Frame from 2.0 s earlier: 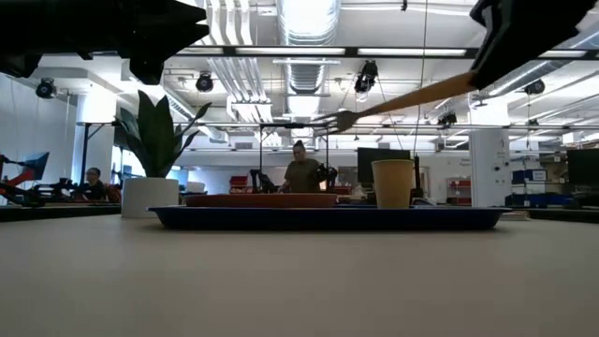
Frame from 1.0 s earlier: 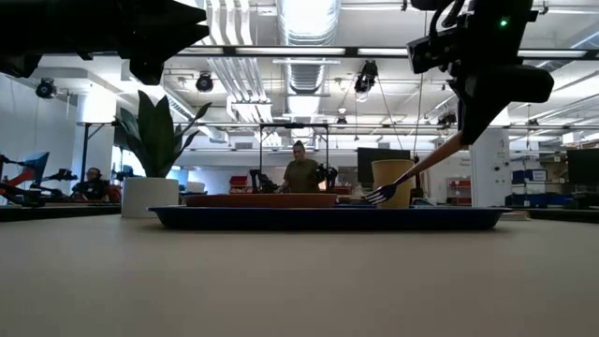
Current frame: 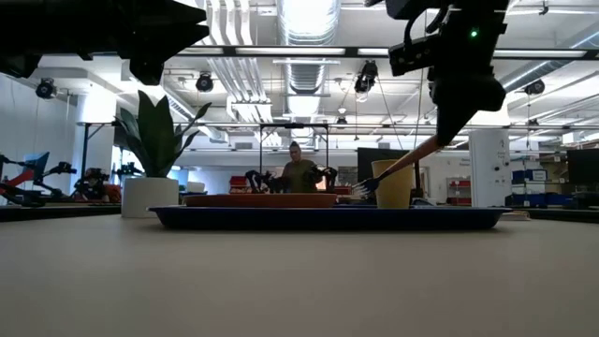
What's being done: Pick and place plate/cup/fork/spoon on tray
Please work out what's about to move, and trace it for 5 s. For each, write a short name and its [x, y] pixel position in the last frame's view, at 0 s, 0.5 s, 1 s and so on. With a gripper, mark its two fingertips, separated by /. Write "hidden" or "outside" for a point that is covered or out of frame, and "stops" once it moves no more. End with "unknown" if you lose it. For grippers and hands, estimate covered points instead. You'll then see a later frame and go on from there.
wooden-handled fork: [397, 166] [394, 169] [394, 184] [396, 191] [397, 215] stops
robot's right gripper: [423, 138]/[423, 137] [415, 145]/[415, 144] [416, 161]/[417, 160] [414, 169]/[415, 166] [407, 171]/[409, 166] [388, 153]/[389, 154] [410, 183]/[410, 183] [420, 201]/[420, 201] [372, 191]/[372, 191] [365, 174]/[365, 174] [398, 123]/[399, 123]

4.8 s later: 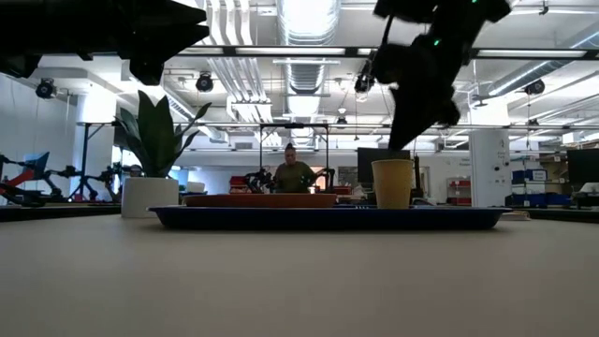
robot's left gripper: [204, 30]/[202, 19] [204, 29]/[202, 18] [204, 30]/[202, 18] [204, 30]/[202, 19] [204, 29]/[202, 18] [204, 29]/[202, 18] [197, 11]/[195, 1] outside stops
robot's right gripper: [373, 135]/[373, 135] [488, 156]/[488, 156] outside outside [597, 226]/outside outside outside outside outside outside outside

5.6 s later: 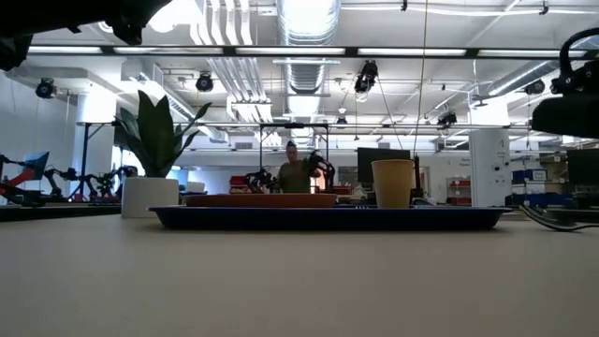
metal spoon: [578, 224] [578, 224] [578, 224] [580, 213] [583, 187] [540, 156] [465, 139] [430, 154] [422, 180] [419, 204] [418, 209]
robot's right gripper: outside [593, 207]/outside [567, 225]/outside [591, 229]/[592, 229] outside [543, 142]/[543, 142] [439, 137]/[440, 137] [397, 150]/[398, 150] [388, 172]/[389, 172] [389, 198]/[390, 198] [390, 201]/[390, 201]

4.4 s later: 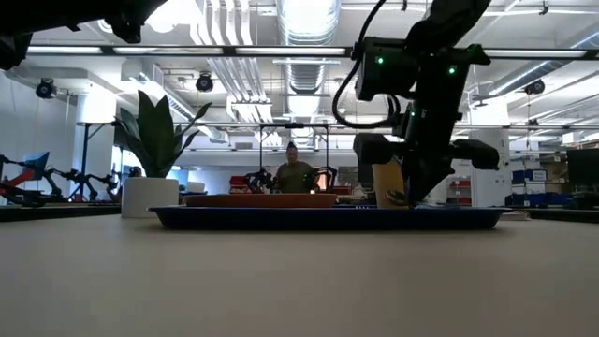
metal spoon: [419, 202] [418, 209] [417, 210] stops
robot's right gripper: [388, 194]/[389, 195] [390, 201]/[390, 201] [389, 201]/[390, 201] [389, 201]/[390, 201] [387, 210]/[387, 210] [385, 210]/[389, 211] [381, 210]/[393, 210] [381, 198]/[395, 199] [376, 173]/[389, 175] [376, 167]/[379, 167] [334, 63]/[333, 66]

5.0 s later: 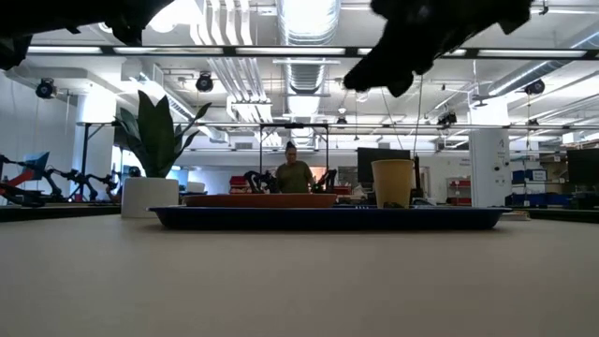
robot's left gripper: outside outside outside [173, 34]/[173, 34] [161, 48]/[161, 48] [151, 60]/[151, 60] [147, 74]/[147, 74] [148, 81]/[148, 81] stops
robot's right gripper: [334, 63]/[333, 66] [404, 33]/[402, 37] [451, 31]/[448, 34] [472, 22]/[468, 25] [488, 16]/[484, 19] [497, 32]/[492, 34] [489, 66]/[485, 67] [474, 83]/[471, 84] stops

